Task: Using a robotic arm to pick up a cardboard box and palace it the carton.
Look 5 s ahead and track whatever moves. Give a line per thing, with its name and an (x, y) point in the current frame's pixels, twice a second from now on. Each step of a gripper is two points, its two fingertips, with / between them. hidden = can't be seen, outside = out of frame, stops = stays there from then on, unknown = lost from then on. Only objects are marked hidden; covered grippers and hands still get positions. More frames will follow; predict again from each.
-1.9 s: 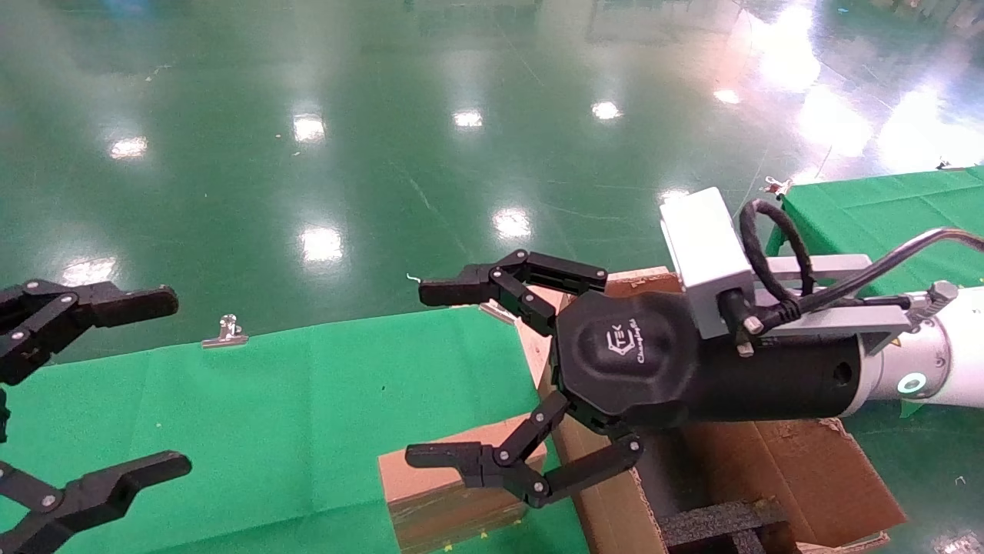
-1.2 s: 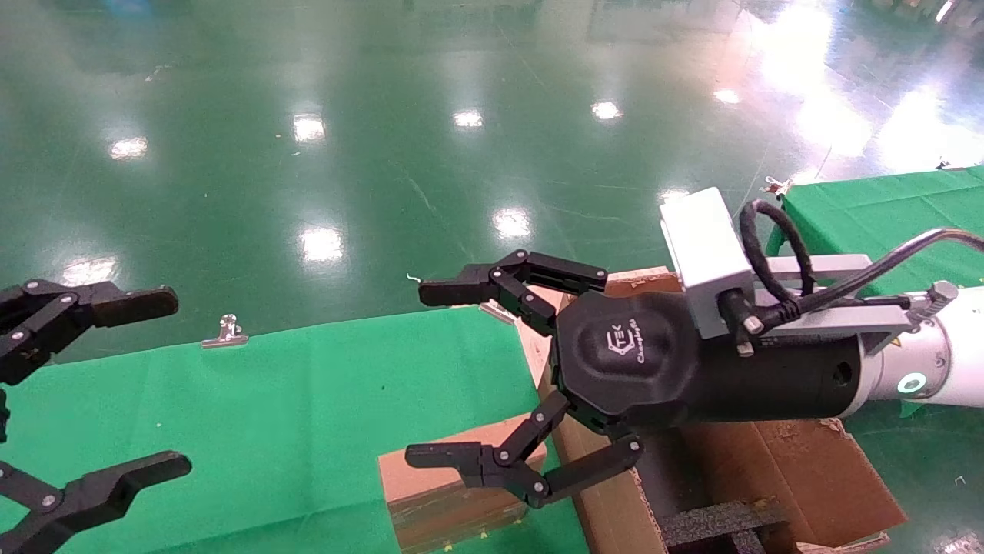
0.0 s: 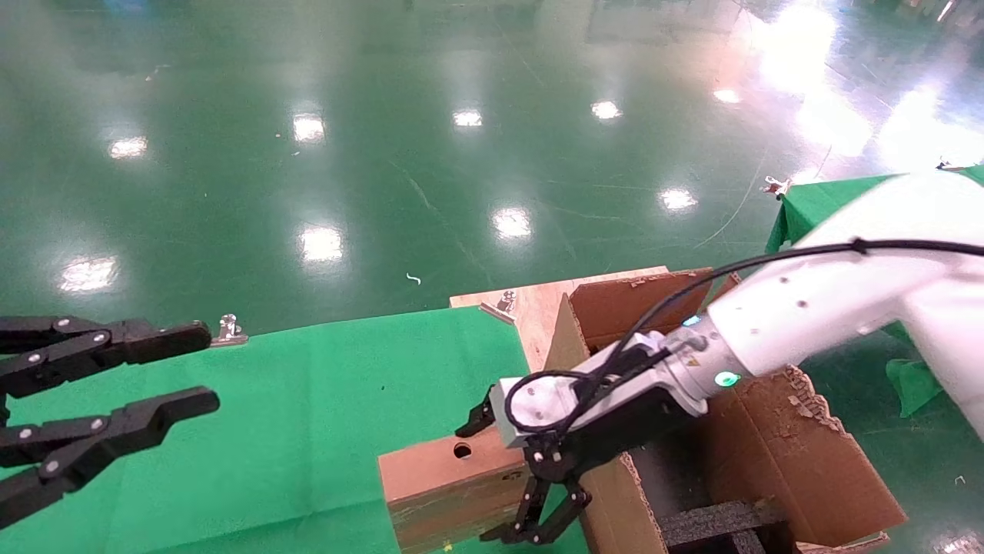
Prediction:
small brown cardboard box: (461, 483) (457, 474) (454, 472) (455, 476) (455, 479) (456, 482) (458, 488) (462, 400) (532, 279) (675, 299) (735, 344)
robot's left gripper: (92, 426)/(85, 356) (97, 397)/(95, 379) (97, 391)/(97, 384) (97, 391)/(97, 384) (97, 392)/(96, 382) (95, 413)/(90, 365) (80, 451)/(71, 340) (62, 477)/(53, 328) stops
robot's right gripper: (487, 523)/(464, 442) (502, 488)/(472, 417) (492, 466)/(465, 396) (510, 485)/(479, 419) (518, 490)/(484, 427) (513, 486)/(484, 432) (502, 476)/(486, 446) (495, 371)/(486, 350) (567, 258)/(561, 235) (738, 284)/(735, 262) (786, 346)/(784, 325)

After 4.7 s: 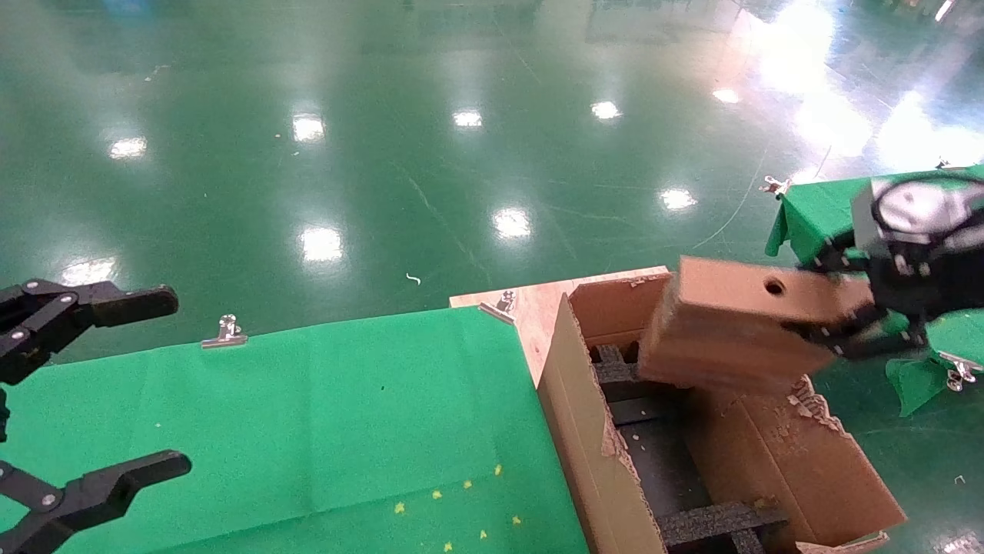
small brown cardboard box: (741, 326) (731, 355) (735, 372) (757, 370) (767, 370) (770, 372) (773, 374) (765, 381) (756, 388) (748, 396) (744, 407)
robot's right gripper: (774, 316)/(772, 294) (777, 353)/(775, 333) (763, 360)/(770, 347) (795, 360)/(806, 353) (793, 370)/(805, 365) (785, 378)/(799, 375) (788, 362)/(801, 358) (789, 370)/(802, 366) (772, 377)/(785, 373) (770, 378)/(782, 375) (758, 392)/(770, 388)

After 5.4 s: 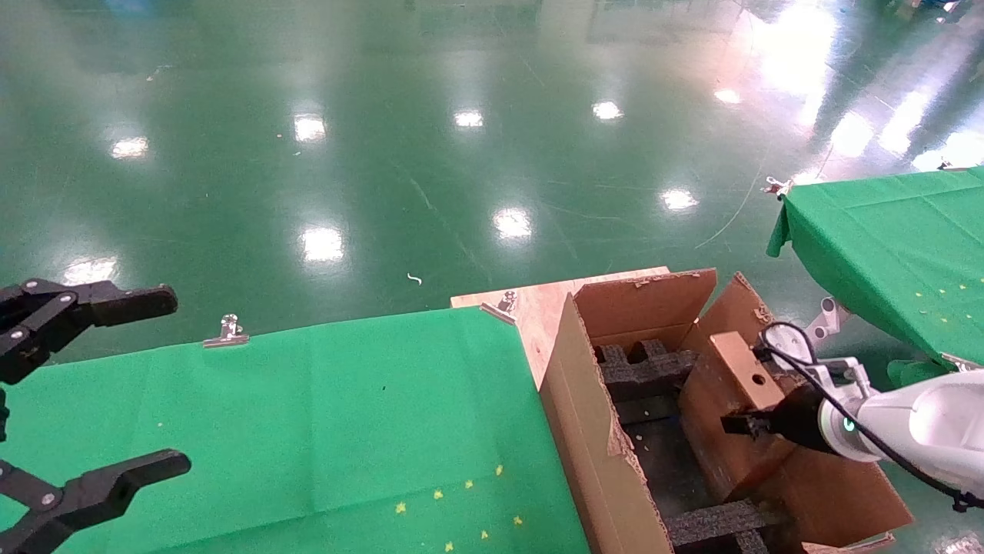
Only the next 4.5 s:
small brown cardboard box: (741, 415) (740, 430) (738, 441) (734, 444) (717, 446) stops
robot's right gripper: (754, 412)/(766, 409) (750, 437)/(761, 434) (744, 453)/(755, 450) (740, 450)/(755, 445) (733, 430)/(763, 421) (655, 308)/(702, 298) (522, 229)/(576, 226) (492, 256)/(545, 248) (436, 317)/(483, 291) (393, 371)/(431, 318)

